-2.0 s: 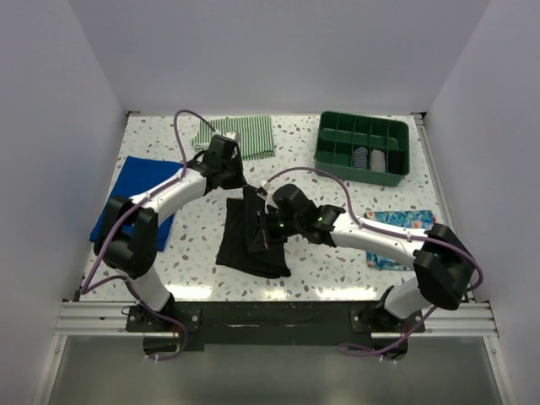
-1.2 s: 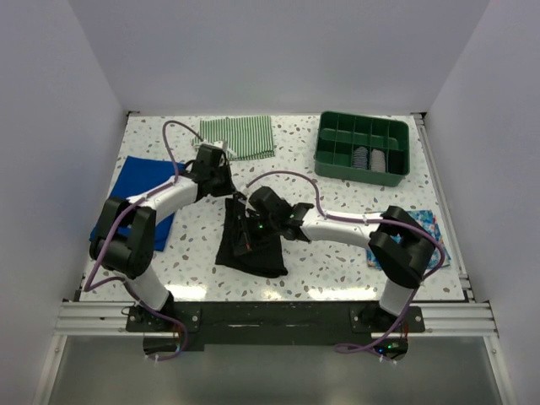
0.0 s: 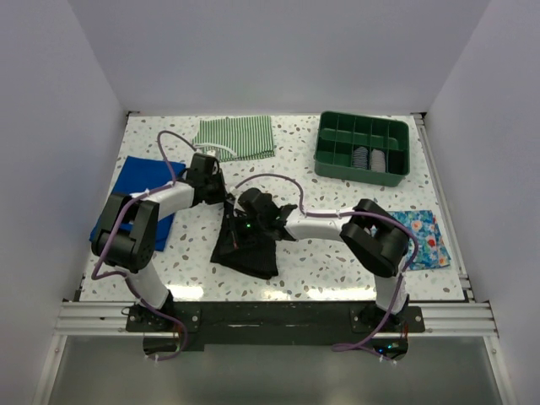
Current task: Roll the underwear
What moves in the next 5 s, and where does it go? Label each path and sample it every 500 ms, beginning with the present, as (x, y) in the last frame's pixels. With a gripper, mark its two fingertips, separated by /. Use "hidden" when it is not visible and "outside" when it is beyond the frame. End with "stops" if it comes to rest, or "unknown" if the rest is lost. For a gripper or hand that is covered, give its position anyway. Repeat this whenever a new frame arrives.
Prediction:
robot's left gripper: (229, 198)/(229, 198) (225, 197)/(229, 197) (215, 190)/(229, 186) (217, 200)/(231, 196) (224, 205)/(233, 202) (226, 202)/(232, 200) (231, 204)/(240, 202) (226, 201)/(238, 198) (231, 206)/(238, 204) stops
robot's right gripper: (221, 252)/(221, 252) (219, 258)/(223, 258) (217, 241)/(230, 238) (262, 240)/(262, 240) (257, 253)/(257, 253) (264, 266)/(264, 266) (280, 262)/(280, 262) (282, 251)/(283, 251) (271, 253)/(271, 253) (267, 257)/(267, 257) (271, 265)/(271, 265)

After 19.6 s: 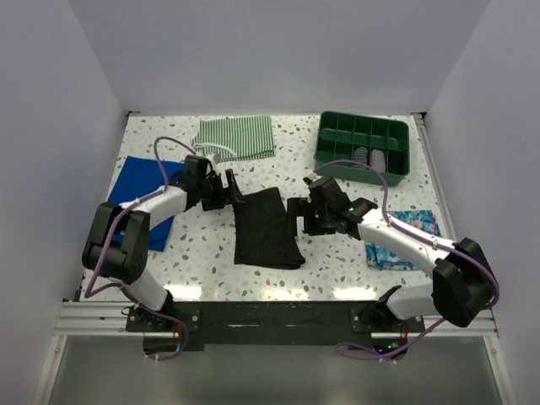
robot's left gripper: (225, 205)/(244, 200) (228, 200)/(240, 197) (233, 200)/(240, 199) (236, 200)/(239, 199) (236, 201)/(239, 201) (237, 202)/(238, 202) (236, 202)/(237, 202) (236, 203)/(237, 202) (236, 203)/(237, 203) (236, 203)/(237, 203) (230, 202)/(231, 201)
robot's right gripper: (285, 232)/(310, 231) (283, 234)/(308, 233) (281, 235)/(306, 233) (281, 237)/(303, 235) (261, 250)/(276, 244) (235, 258)/(245, 253) (231, 261)/(240, 256) (232, 261)/(243, 254) (233, 263)/(244, 256) (235, 260)/(239, 258) (243, 260)/(243, 260)

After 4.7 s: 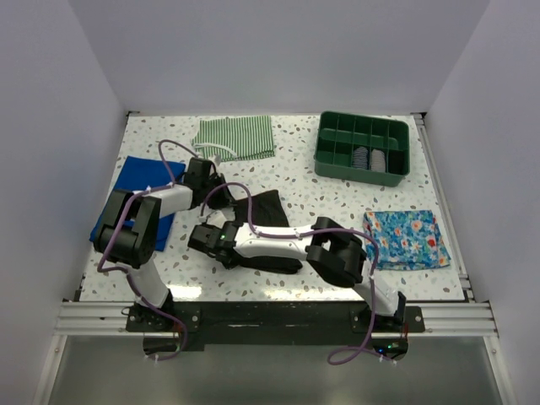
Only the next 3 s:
robot's left gripper: (235, 204)/(236, 203) (225, 202)/(226, 202) (219, 208)/(220, 207) (229, 198)/(230, 198) (237, 195)/(238, 195) (250, 196)/(251, 196) (256, 195)/(257, 195)
robot's right gripper: (238, 258)/(239, 258) (236, 262)/(237, 262) (238, 266)/(238, 266) (241, 259)/(242, 259) (251, 257)/(252, 257) (261, 260)/(262, 260) (263, 259)/(265, 259)

